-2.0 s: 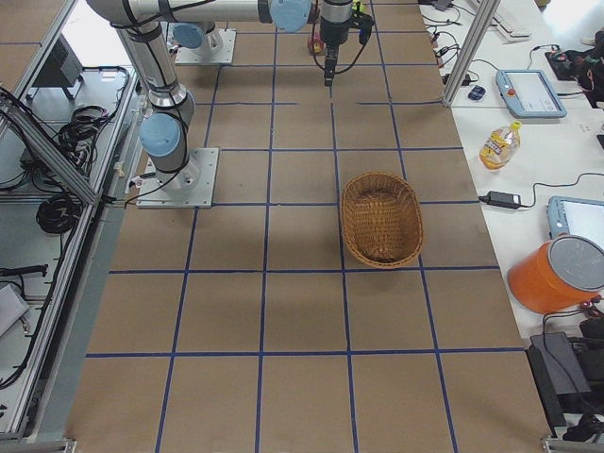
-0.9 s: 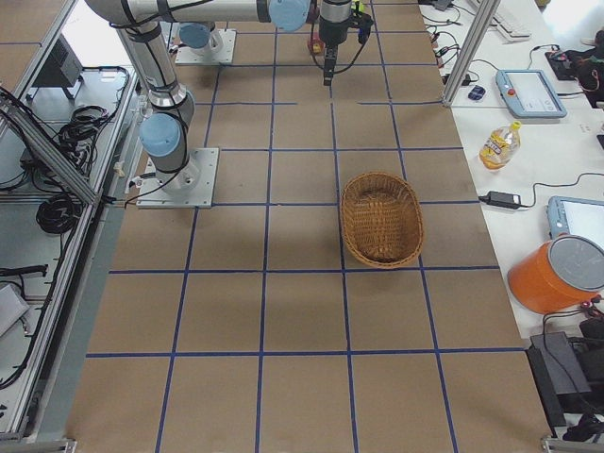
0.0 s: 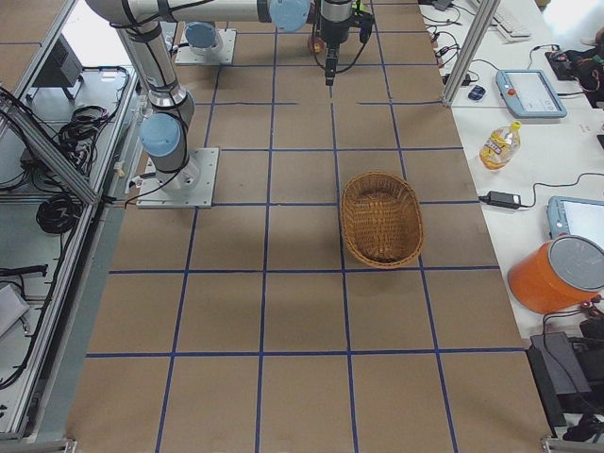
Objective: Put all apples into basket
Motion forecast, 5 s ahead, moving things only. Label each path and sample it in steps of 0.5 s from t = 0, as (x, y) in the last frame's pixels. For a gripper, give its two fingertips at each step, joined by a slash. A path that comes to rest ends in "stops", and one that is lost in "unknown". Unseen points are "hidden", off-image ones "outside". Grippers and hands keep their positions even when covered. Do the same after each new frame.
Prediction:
red-yellow apple: (316, 43) (316, 42) (317, 40) (317, 46) (315, 71) (314, 95) (313, 111) stops
robot's left gripper: (318, 24)/(317, 35) (317, 32)/(317, 43) (317, 37)/(317, 45) (318, 41)/(319, 49) (312, 72)/(313, 81) (312, 93)/(313, 103) (318, 82)/(319, 94) (327, 36)/(326, 48) outside/(328, 11) outside outside/(315, 4)
robot's right gripper: (332, 65)/(329, 84) (334, 65)/(332, 84) (334, 65)/(332, 84) (334, 65)/(332, 84) (334, 65)/(332, 84) (334, 66)/(332, 85) (333, 74)/(331, 93) (336, 87)/(334, 106) (335, 85)/(336, 101) (327, 88)/(328, 104) (322, 93)/(323, 110)

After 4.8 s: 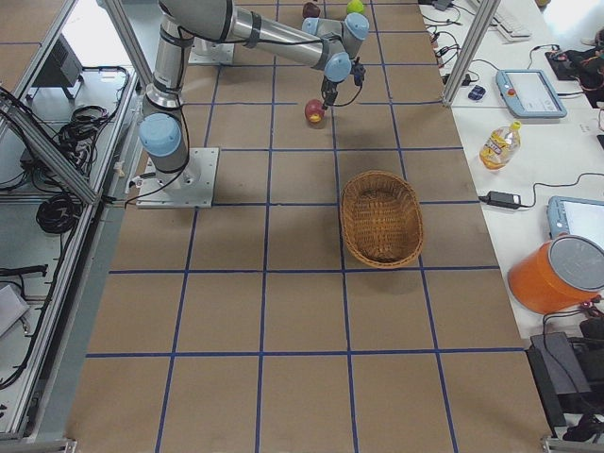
red-yellow apple: (313, 111) (313, 111) (319, 109) (327, 106) (340, 122) (358, 158) (375, 194) (372, 212) (367, 216) (364, 217) (361, 217)
dark red apple: (311, 11) (311, 11) (311, 11) (311, 10) (314, 15) (321, 27) (327, 39) (322, 75) (319, 88) (318, 92) (317, 95)
robot's left gripper: outside/(316, 1) (316, 1)/(314, 9) (314, 6)/(312, 13) (309, 12)/(308, 18) (312, 7)/(311, 14) (326, 13)/(325, 21) (327, 40)/(328, 48) (319, 74)/(323, 83) (314, 90)/(319, 101) (325, 68)/(329, 79) (340, 15)/(340, 26)
robot's right gripper: (323, 91)/(324, 108) (321, 97)/(321, 114) (316, 104)/(316, 119) (322, 103)/(321, 114) (352, 104)/(350, 116) (374, 142)/(375, 155) (381, 191)/(382, 206) (374, 207)/(375, 222) (372, 201)/(374, 222) (369, 158)/(371, 179) (360, 101)/(360, 119)

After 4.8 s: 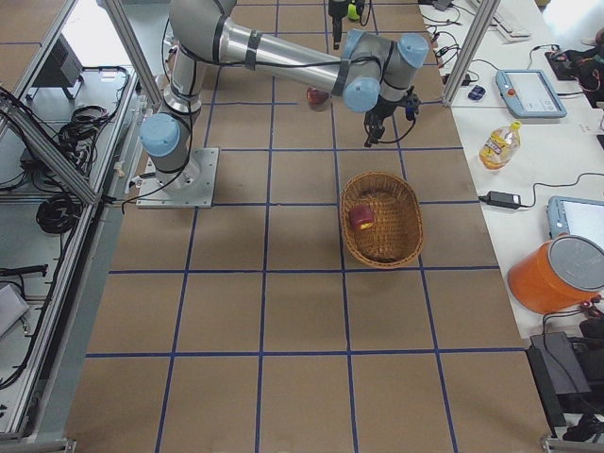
dark red apple: (317, 95) (317, 95) (317, 95) (319, 95) (324, 93) (329, 92) (340, 92) (354, 117) (368, 163) (382, 209) (387, 236)
green apple: (355, 9) (355, 9) (355, 9) (355, 9) (355, 8) (355, 7) (353, 6) (347, 20) (340, 49) (332, 77) (328, 93)
robot's left gripper: (337, 30)/(337, 41) outside/(347, 6) outside/(360, 2) (366, 1)/(358, 9) (360, 6)/(352, 14) (357, 8)/(350, 15) (353, 3)/(347, 9) (341, 11)/(337, 20) (335, 38)/(336, 50) (330, 77)/(333, 89) (325, 91)/(328, 103)
robot's right gripper: (365, 118)/(366, 138) (344, 73)/(345, 92) (330, 75)/(331, 91) (316, 84)/(317, 99) (312, 85)/(312, 101) (322, 86)/(321, 100) (344, 86)/(341, 101) (373, 126)/(373, 144) (377, 178)/(381, 198) (380, 216)/(386, 236) (381, 227)/(386, 250)

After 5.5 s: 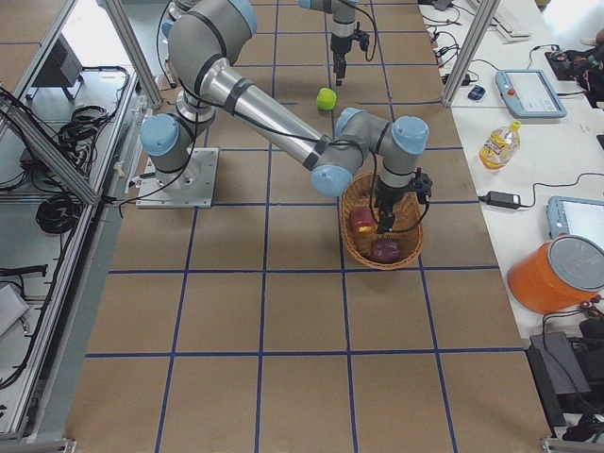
green apple: (327, 99) (327, 99) (327, 99) (327, 99) (327, 99) (327, 99) (330, 98) (335, 95) (348, 117) (363, 147) (372, 170)
robot's left gripper: (335, 74)/(338, 87) (341, 27)/(341, 40) outside/(337, 3) outside stops
robot's right gripper: (378, 211)/(380, 235) (379, 142)/(376, 164) (366, 86)/(359, 103) (350, 70)/(341, 85) (337, 80)/(328, 93) (333, 85)/(324, 98) (329, 92)/(320, 104) (335, 92)/(326, 104) (358, 84)/(348, 98) (379, 123)/(372, 140) (377, 167)/(374, 188)

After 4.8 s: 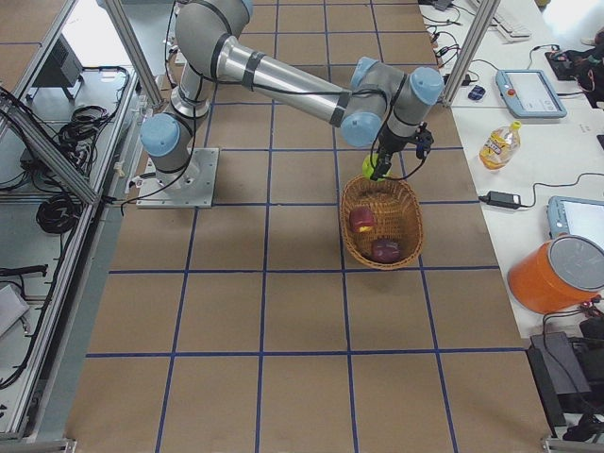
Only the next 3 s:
green apple: (374, 167) (370, 178) (365, 188) (361, 198) stops
robot's right gripper: (377, 156)/(373, 176) (375, 180)/(372, 200) (372, 179)/(369, 200) (368, 149)/(365, 171) (354, 93)/(351, 112) (325, 63)/(321, 79) (309, 68)/(305, 85)

